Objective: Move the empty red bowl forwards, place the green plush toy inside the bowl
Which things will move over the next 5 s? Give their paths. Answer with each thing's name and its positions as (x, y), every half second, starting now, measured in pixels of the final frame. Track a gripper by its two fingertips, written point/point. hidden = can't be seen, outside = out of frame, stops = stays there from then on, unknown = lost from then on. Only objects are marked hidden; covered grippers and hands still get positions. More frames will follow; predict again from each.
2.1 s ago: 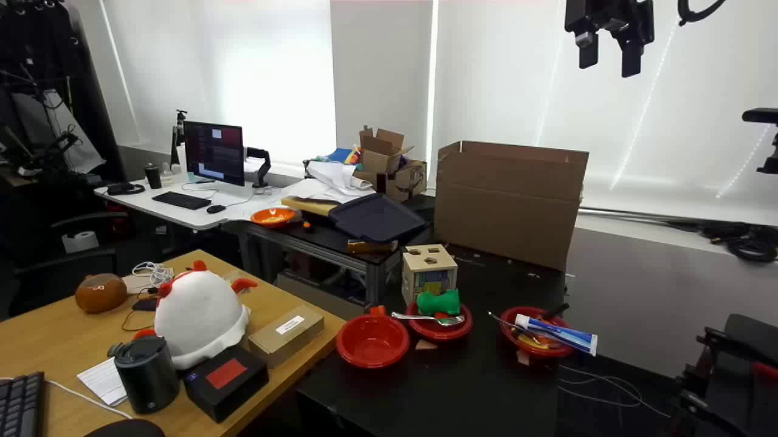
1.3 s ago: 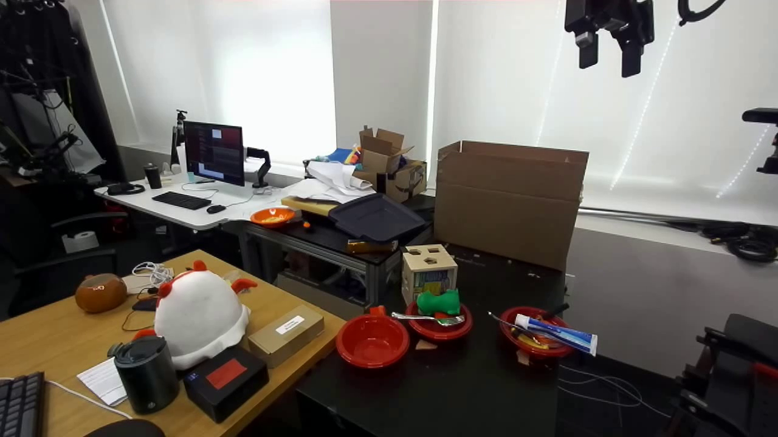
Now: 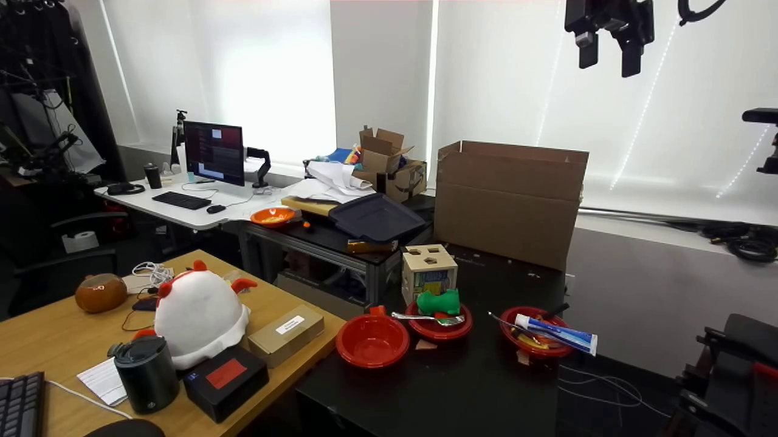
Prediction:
gripper: (626, 76)/(587, 66) (625, 77)/(587, 67) (571, 98)/(534, 91) (512, 128)/(477, 125) (489, 159)/(456, 160) (482, 205)/(452, 211) (456, 237)/(427, 245) (437, 260)/(409, 269) (420, 269)/(394, 279) (409, 272)/(383, 282) (410, 293)/(383, 302)

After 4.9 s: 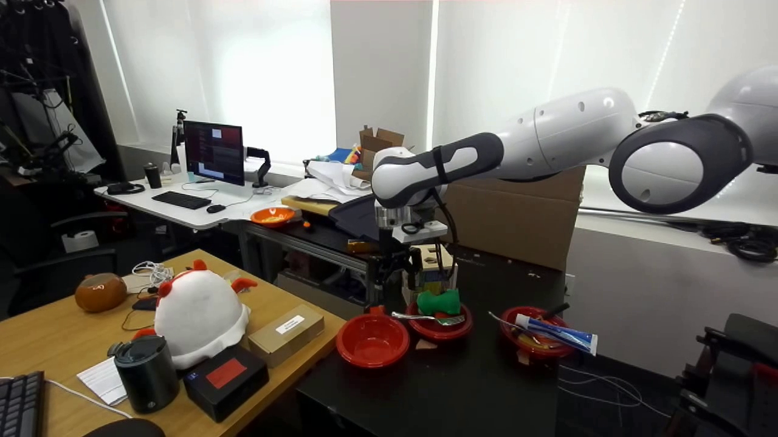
gripper: (410, 290)/(384, 299) (404, 302)/(375, 308) (403, 313)/(371, 317) (411, 330)/(379, 336) (409, 331)/(378, 336) (415, 329)/(383, 333) (417, 335)/(383, 337) (419, 345)/(382, 346) (419, 347)/(383, 346) (419, 348)/(384, 345) (424, 348)/(389, 346)

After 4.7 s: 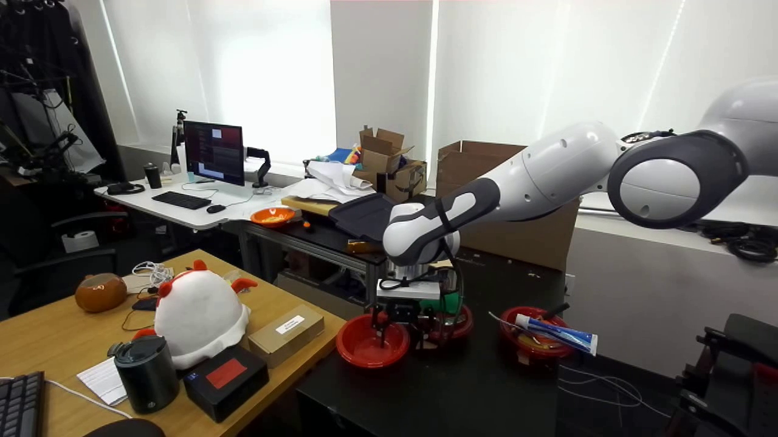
red bowl: (372, 341) (377, 338) (387, 342) (403, 357) (411, 363) (412, 363) (412, 363) (412, 363) (418, 366) (426, 369) (430, 370)
gripper: (420, 347)/(384, 345) (428, 349)/(393, 348) (444, 357)/(408, 359) (470, 354)/(433, 366) (479, 348)/(445, 365) (473, 347)/(438, 363) (455, 352)/(419, 362) (462, 361)/(426, 371) (481, 359)/(446, 373) (498, 356)/(465, 374) (508, 355)/(477, 374)

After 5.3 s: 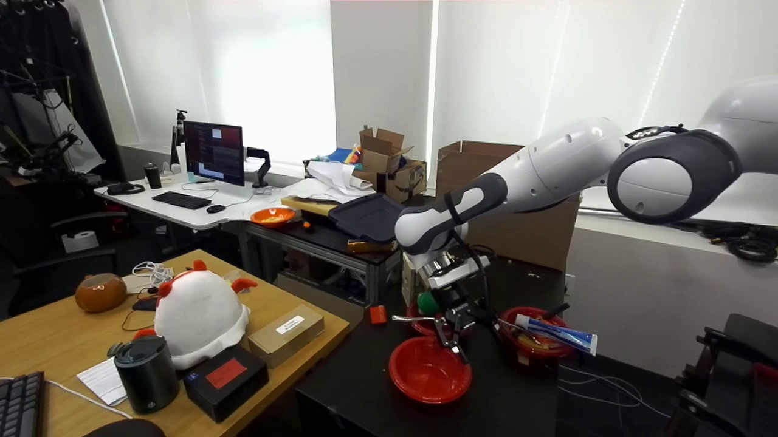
gripper: (499, 345)/(467, 363) (481, 328)/(448, 343) (442, 293)/(408, 303) (426, 262)/(393, 269) (418, 240)/(384, 245) (448, 241)/(419, 251) (469, 248)/(454, 263) (467, 253)/(459, 267) (458, 256)/(449, 270) (456, 263)/(445, 276) (460, 274)/(449, 286)

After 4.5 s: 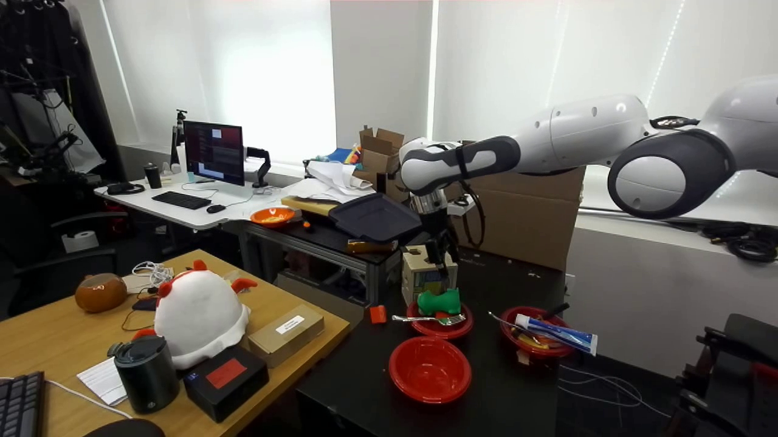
green plush toy: (439, 303) (439, 303) (439, 303) (439, 303) (438, 303) (440, 301) (443, 298) (443, 294) (438, 288) (434, 286) (431, 292)
gripper: (456, 263)/(445, 276) (460, 274)/(449, 285) (458, 285)/(446, 296) (460, 293)/(449, 304) (459, 299)/(454, 304) (457, 299)/(456, 300) (461, 294)/(460, 295) (459, 291)/(458, 292) (455, 281)/(454, 282) (449, 278)/(448, 279) (442, 284)/(442, 285)

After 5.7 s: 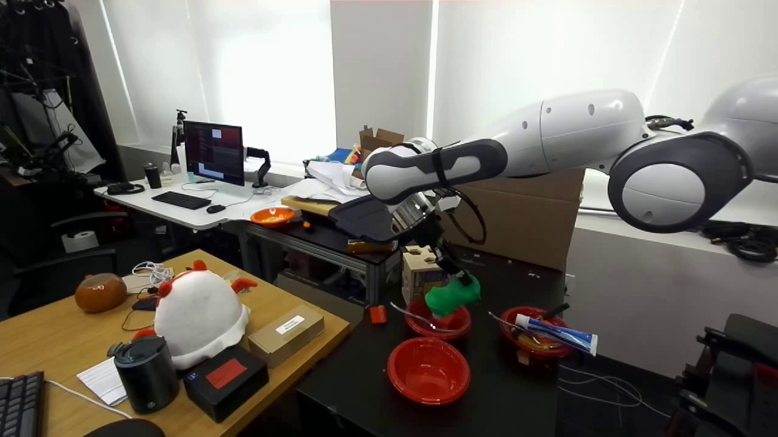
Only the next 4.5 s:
red bowl: (428, 371) (428, 371) (429, 372) (431, 376) (434, 381) (425, 384) stops
green plush toy: (452, 295) (455, 312) (444, 352) (441, 376) (446, 382) (439, 384) stops
gripper: (468, 283)/(468, 284) (470, 296)/(471, 297) (459, 332)/(459, 334) (456, 368)/(456, 371) (461, 362)/(463, 379) (459, 346)/(462, 378) (476, 333)/(478, 365) (488, 312)/(489, 340) (487, 308)/(482, 333) (466, 316)/(452, 338)

